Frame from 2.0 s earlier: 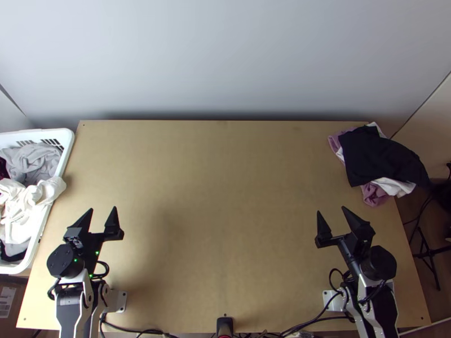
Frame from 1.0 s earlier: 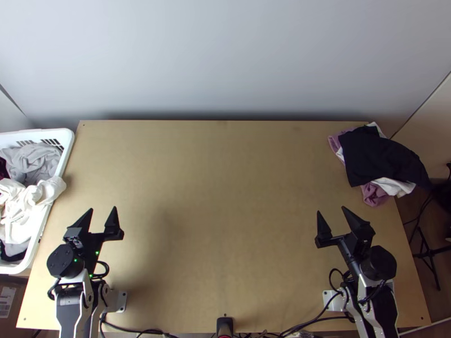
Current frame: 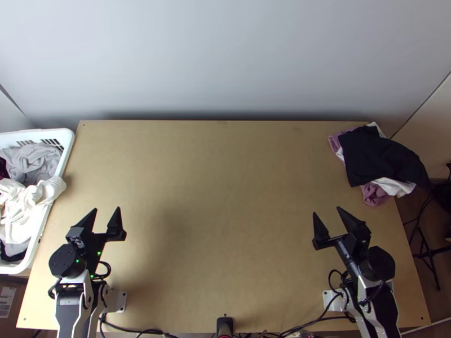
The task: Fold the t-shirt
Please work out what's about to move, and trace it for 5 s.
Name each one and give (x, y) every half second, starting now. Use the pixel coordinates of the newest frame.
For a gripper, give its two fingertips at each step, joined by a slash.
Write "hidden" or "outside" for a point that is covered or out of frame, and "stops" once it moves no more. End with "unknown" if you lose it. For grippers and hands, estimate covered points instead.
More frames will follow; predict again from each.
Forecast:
white t-shirt with orange and grey print: (24, 206) (24, 206) (24, 206) (24, 206) (24, 206) (24, 206) (24, 206) (25, 206) (25, 206) (25, 199) (25, 189)
robot's left gripper: (99, 210)/(123, 209) (95, 211)/(119, 209) (86, 195)/(112, 192) (61, 136)/(92, 134) (69, 99)/(100, 95) (83, 104)/(110, 101) (37, 135)/(64, 128) (4, 173)/(33, 167) (13, 194)/(41, 190) (42, 196)/(45, 195) (24, 171)/(24, 171)
robot's right gripper: (312, 213)/(338, 207) (311, 213)/(336, 207) (324, 193)/(353, 188) (339, 124)/(373, 120) (333, 76)/(368, 75) (325, 85)/(356, 85) (318, 106)/(348, 105) (312, 116)/(341, 113) (307, 116)/(337, 111) (304, 120)/(334, 115) (305, 125)/(335, 120)

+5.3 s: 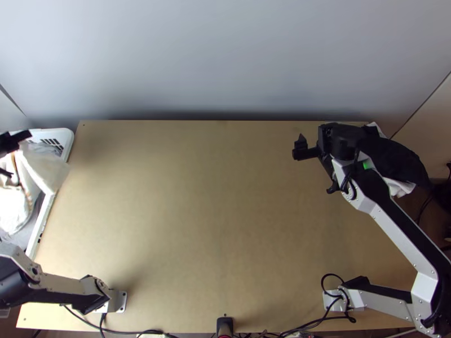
white t-shirt with orange and grey print: (25, 183) (67, 179) (110, 175) (149, 172) (179, 179) (199, 184) stops
robot's left gripper: (16, 143)/(16, 143) (53, 111)/(53, 111) (150, 114)/(150, 114) (227, 141)/(227, 141) (280, 169)/(280, 169) (298, 181)/(298, 181) (277, 170)/(299, 180) (230, 161)/(253, 170) (199, 155)/(223, 163) (183, 149)/(208, 156) (179, 147)/(204, 154)
robot's right gripper: (299, 134)/(328, 127) (288, 161)/(315, 154) (281, 186)/(306, 178) (301, 190)/(327, 184) (306, 203)/(333, 196) (311, 210)/(337, 203) (305, 212)/(331, 205) (295, 209)/(320, 201) (274, 206)/(295, 203) (266, 211)/(286, 214) (269, 222)/(290, 226)

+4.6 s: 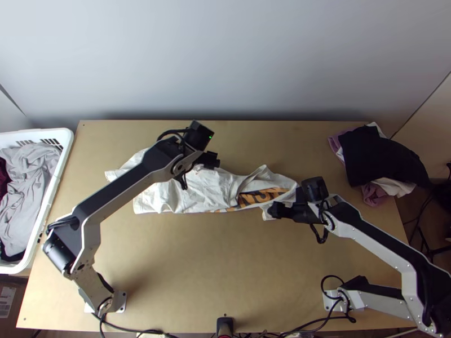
white t-shirt with orange and grey print: (202, 185) (202, 185) (201, 184) (199, 183) (208, 176) (234, 161) (260, 147) (271, 139) (273, 138) (276, 141) (266, 141)
robot's left gripper: (181, 149)/(206, 155) (179, 146)/(204, 152) (173, 143)/(198, 149) (167, 143)/(192, 149) (148, 158)/(174, 161) (159, 181)/(183, 186) (216, 196)/(236, 210) (235, 188)/(254, 203) (221, 166)/(241, 177) (229, 172)/(231, 173) (205, 128)/(205, 128)
robot's right gripper: (267, 211)/(287, 215) (268, 222)/(289, 226) (264, 208)/(280, 213) (276, 187)/(277, 187) (292, 134)/(293, 135) (314, 49)/(315, 49) (311, 48)/(312, 48) (322, 54)/(323, 54) (322, 57)/(323, 57) (318, 60)/(319, 60) (316, 58)/(317, 59)

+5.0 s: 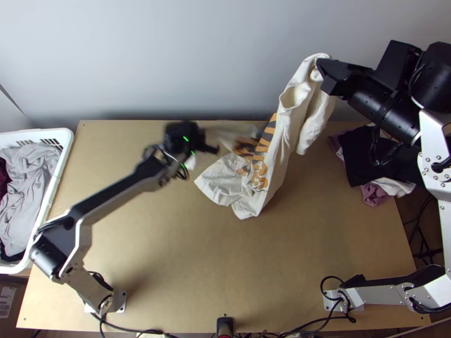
white t-shirt with orange and grey print: (266, 141) (222, 107) (214, 104) (210, 140) (254, 177) (266, 193) (278, 184) (284, 166) (285, 177) (284, 185) (282, 188)
robot's left gripper: (205, 128)/(205, 128) (141, 15)/(141, 15) outside outside (270, 56)/(270, 56) (311, 133)/(324, 140) (262, 101)/(288, 111) (193, 99)/(222, 107) (210, 118)/(238, 133) (238, 133)/(260, 148) (245, 172)/(263, 188)
robot's right gripper: (316, 58)/(317, 59) (329, 47)/(331, 47) (344, 69)/(344, 69) (307, 139)/(307, 139) (316, 179)/(316, 179) (340, 180)/(341, 179) (377, 136)/(378, 136) (387, 119)/(387, 119) (381, 122)/(382, 122) (371, 137)/(372, 137) (365, 137)/(365, 137)

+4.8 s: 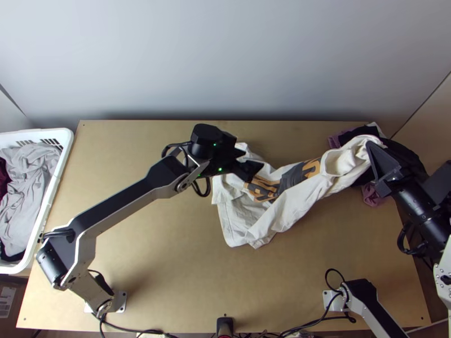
white t-shirt with orange and grey print: (282, 189) (282, 188) (281, 187) (281, 186) (281, 185) (283, 183) (288, 176) (296, 165) (250, 153) (229, 132) (235, 186)
robot's left gripper: (245, 152)/(265, 165) (248, 216)/(263, 239) (257, 262)/(269, 289) (255, 260)/(269, 283) (254, 243)/(270, 262) (257, 239)/(258, 240) (252, 217)/(252, 217) (214, 158)/(214, 158) (100, 96)/(100, 96) (23, 87)/(23, 87) (0, 129)/(0, 129)
robot's right gripper: (366, 139)/(367, 139) (362, 135)/(363, 135) (362, 134)/(363, 134) (362, 134)/(363, 134) (364, 132)/(365, 132) (364, 130)/(365, 130) (360, 131)/(361, 131) (362, 119)/(363, 119) (376, 107)/(377, 107) (441, 76)/(442, 76) outside

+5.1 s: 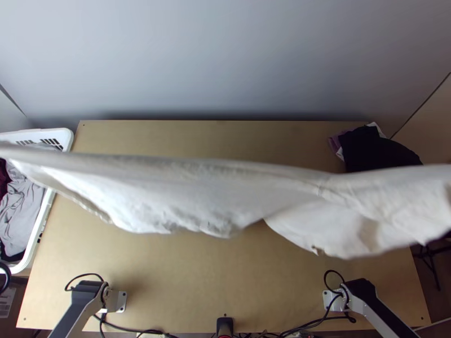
white t-shirt with orange and grey print: (236, 197) (233, 206) (229, 215) (223, 194) (217, 174) (216, 160) (217, 167) (217, 179) (218, 183) stops
robot's left gripper: outside outside outside (64, 106)/(64, 106) (115, 98)/(115, 98) (124, 85)/(124, 85) (128, 107)/(128, 107) (128, 131)/(128, 131) (128, 149)/(128, 149) (118, 158)/(137, 162) (110, 181)/(129, 186)
robot's right gripper: outside outside outside (348, 87)/(349, 87) (306, 81)/(307, 81) (304, 69)/(305, 69) (299, 97)/(300, 97) (296, 135)/(297, 135) (283, 172)/(284, 172) (273, 189)/(293, 189) (280, 213)/(300, 212)

